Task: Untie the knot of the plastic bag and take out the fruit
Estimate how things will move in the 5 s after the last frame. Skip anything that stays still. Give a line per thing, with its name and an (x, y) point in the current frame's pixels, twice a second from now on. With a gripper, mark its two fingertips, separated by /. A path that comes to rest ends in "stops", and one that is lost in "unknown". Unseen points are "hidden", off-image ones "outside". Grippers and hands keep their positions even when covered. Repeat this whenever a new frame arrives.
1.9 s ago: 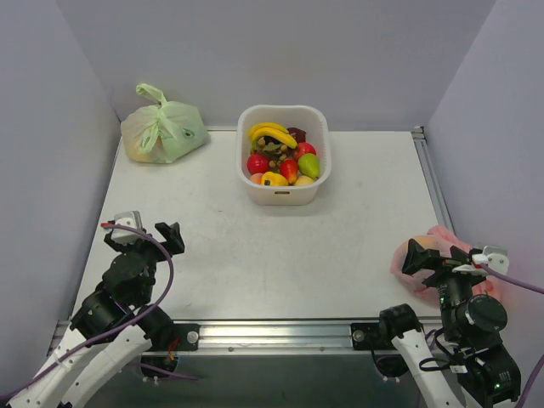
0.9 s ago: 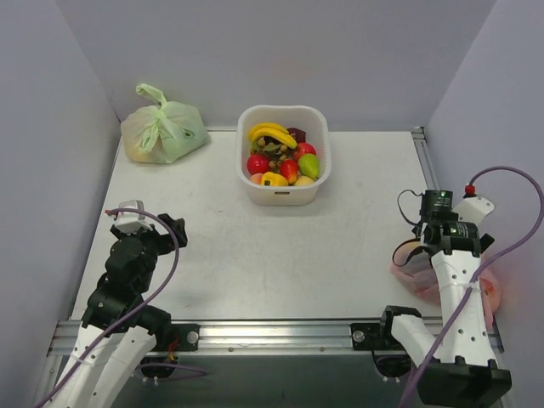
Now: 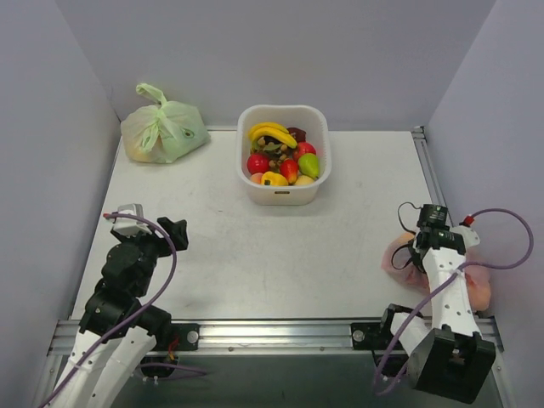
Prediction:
pink plastic bag: (436, 269) (322, 251) (279, 284) (292, 284) (292, 284) (292, 285) (286, 252) (277, 242) (275, 248) (280, 250) (281, 251)
yellow pear: hidden hidden hidden hidden hidden hidden (313, 252) (306, 260) (301, 266) stops
yellow-orange round fruit: (408, 242) (295, 254) (243, 278) (260, 298) (260, 298) (260, 299) hidden hidden hidden hidden hidden
robot's left gripper: (154, 226)/(184, 221) (174, 228)/(203, 227) (190, 227)/(217, 231) (231, 252)/(253, 259) (259, 262)/(286, 269) (273, 267)/(281, 268) (245, 235)/(245, 235) (202, 222)/(214, 221) (211, 220)/(240, 223) (234, 236)/(264, 247) (240, 235)/(270, 246)
robot's right gripper: (417, 257)/(417, 257) (323, 252)/(323, 252) (302, 256)/(311, 246) (306, 256)/(331, 237) (307, 256)/(333, 247) (293, 253)/(310, 251) (329, 230)/(329, 230) (334, 234)/(349, 235) (294, 226)/(321, 215) (315, 238)/(315, 238) (312, 237)/(312, 237)

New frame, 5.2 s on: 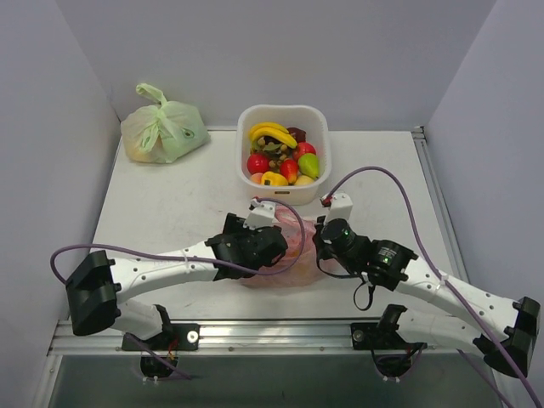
pink plastic bag: (280, 251) (276, 240) (270, 241) (272, 250) (273, 252) (274, 250) (276, 245) (277, 244) (273, 242) (269, 233) (262, 227)
yellow pear: (301, 269) (300, 261) (299, 263) (299, 260) (299, 264) (301, 267) (300, 264) (298, 264) (298, 264) (292, 259) (280, 250)
red grapes: hidden hidden hidden (278, 253) (280, 254) (285, 246) (287, 237) (286, 236) (287, 236) (285, 232) (274, 221)
orange: hidden hidden hidden (263, 247) (260, 249) (261, 247) (264, 235) (264, 235) hidden (261, 228) (247, 220)
peach: hidden (252, 256) (250, 258) (248, 256) (248, 261) (252, 260) (253, 254) (253, 254) hidden (246, 251) (236, 242)
yellow-orange round fruit: hidden hidden hidden (239, 232) (235, 234) hidden hidden hidden hidden (244, 224) (225, 215)
robot's left gripper: (232, 234)/(262, 242) (195, 202)/(209, 198) (206, 193)/(206, 193) (204, 220)/(204, 220) (204, 240)/(204, 240) (208, 244)/(208, 244) (192, 213)/(222, 214) (224, 216)/(255, 231) (226, 221)/(256, 234) (230, 206)/(230, 206) (214, 208)/(214, 208)
robot's right gripper: (315, 238)/(315, 238) (343, 232)/(343, 232) (329, 233)/(354, 229) (280, 215)/(305, 194) (265, 261)/(282, 240) (308, 223)/(308, 223) (301, 209)/(301, 209) (299, 205)/(299, 205) (296, 211)/(296, 211) (302, 216)/(302, 216) (307, 203)/(323, 204)

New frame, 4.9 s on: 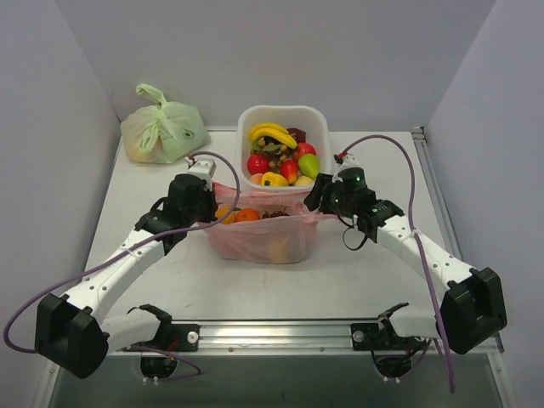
pink plastic bag: (264, 227) (257, 228) (253, 229) (252, 238) (255, 243) (261, 243) (268, 243) (268, 243) (265, 242) (261, 243) (260, 241)
dark blue grapes with green leaves: hidden hidden hidden hidden (291, 256) (293, 246) (299, 242) (298, 242) (299, 242) (300, 243) hidden
red grapes: (275, 221) (274, 223) (272, 226) (253, 245) (252, 246) (257, 246) (264, 244) (265, 242) (265, 242) (265, 240) (267, 236)
orange: (247, 219) (246, 221) (244, 222) (239, 229) (244, 223) (247, 224) (247, 227) (246, 228) (245, 229) (244, 229) (249, 229)
yellow-orange round fruit: (225, 214) (221, 219) (221, 219) (217, 224) hidden hidden hidden hidden hidden hidden hidden
robot's left gripper: (215, 205)/(215, 205) (207, 210)/(207, 210) (207, 211)/(207, 211) (204, 216)/(204, 216) (201, 230)/(214, 230) (216, 240)/(237, 247) (218, 227)/(243, 238) (234, 224)/(258, 238) (201, 209)/(233, 214) (267, 243)/(287, 265) (289, 264)/(298, 280)
robot's right gripper: (307, 201)/(319, 202) (293, 185)/(318, 176) (257, 237)/(272, 225) (275, 297)/(282, 287) (266, 250)/(277, 239) (296, 225)/(309, 221) (286, 224)/(302, 218) (283, 227)/(298, 218) (283, 228)/(298, 219) (282, 228)/(297, 220) (276, 226)/(291, 219)

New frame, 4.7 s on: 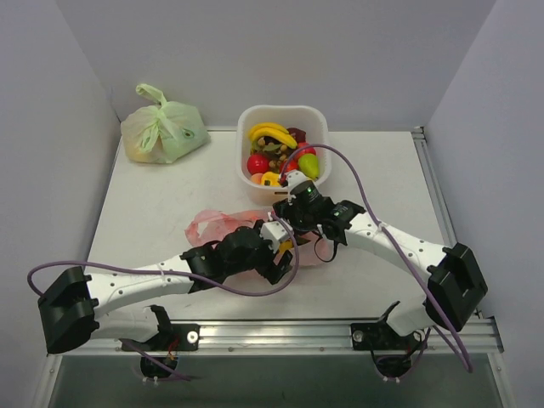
pink plastic bag: (259, 243) (260, 240) (263, 240) (273, 244) (280, 247) (278, 247) (284, 247) (288, 248) (289, 248) (288, 248) (285, 246)
yellow pear: (285, 247) (284, 245) (285, 244) (288, 245) (289, 246) (289, 246) (288, 247) (288, 247) (288, 247) (285, 249) (284, 211)
robot's left gripper: (275, 246)/(293, 267) (299, 282)/(302, 290) (294, 262)/(307, 287) (244, 231)/(270, 249) (226, 228)/(253, 244) (226, 228)/(251, 242) (226, 229)/(252, 241) (225, 235)/(250, 249) (227, 239)/(252, 253) (226, 238)/(250, 251) (217, 229)/(243, 239)
robot's right gripper: (282, 229)/(297, 221) (269, 212)/(284, 206) (272, 207)/(289, 200) (305, 242)/(323, 236) (314, 242)/(332, 237) (288, 252)/(296, 247) (297, 288)/(301, 285) (289, 249)/(307, 241) (283, 242)/(296, 236) (282, 246)/(290, 241) (277, 226)/(285, 220)

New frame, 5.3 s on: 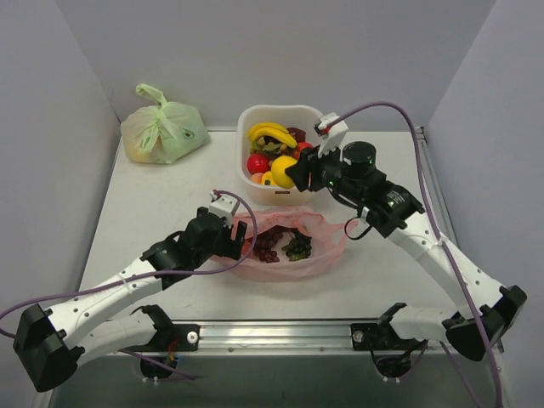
pink plastic bag: (284, 244) (284, 244) (284, 244) (284, 245) (282, 249) (282, 250) (278, 248) (274, 243) stops
yellow pear: (285, 171) (293, 152) (291, 146) stops
dark blue grapes with green leaves: (298, 246) (298, 246) (298, 246) (297, 251) (297, 252) (297, 252) (296, 251) (293, 243) (288, 250) (287, 210) (290, 164)
robot's left gripper: (219, 230)/(244, 240) (221, 232)/(246, 242) (220, 232)/(245, 241) (218, 230)/(244, 240) (225, 243)/(248, 253) (233, 253)/(256, 266) (234, 254)/(257, 268) (229, 252)/(253, 265) (221, 239)/(247, 249) (218, 233)/(245, 246) (219, 234)/(245, 247)
robot's right gripper: (288, 169)/(297, 164) (287, 135)/(311, 132) (283, 184)/(300, 175) (302, 273)/(315, 265) (307, 274)/(322, 267) (295, 255)/(312, 251) (288, 242)/(305, 243) (294, 234)/(295, 234) (287, 245)/(288, 244) (290, 202)/(291, 201) (293, 135)/(295, 134)

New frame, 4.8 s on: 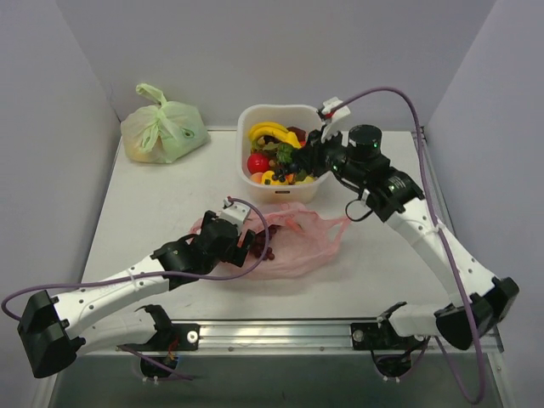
red grapes: (264, 242) (264, 242) (264, 242) (262, 242) (260, 241) (260, 238) (268, 242) (268, 216) (268, 189) (269, 162) (269, 161)
robot's left gripper: (219, 234)/(245, 247) (219, 234)/(245, 247) (217, 234)/(243, 246) (225, 236)/(234, 240) (231, 237)/(233, 238) (234, 237)/(235, 238) (227, 235)/(228, 235) (225, 236)/(227, 236) (225, 237)/(226, 237) (225, 237)/(226, 237) (221, 232)/(222, 232)
robot's right gripper: (293, 153)/(295, 153) (279, 153)/(301, 148) (276, 206)/(297, 198) (259, 241)/(278, 237) (255, 223)/(276, 223) (264, 218)/(265, 218) (267, 231)/(267, 231) (270, 227)/(271, 227) (287, 147)/(287, 147) (266, 130)/(287, 123) (275, 203)/(296, 191)

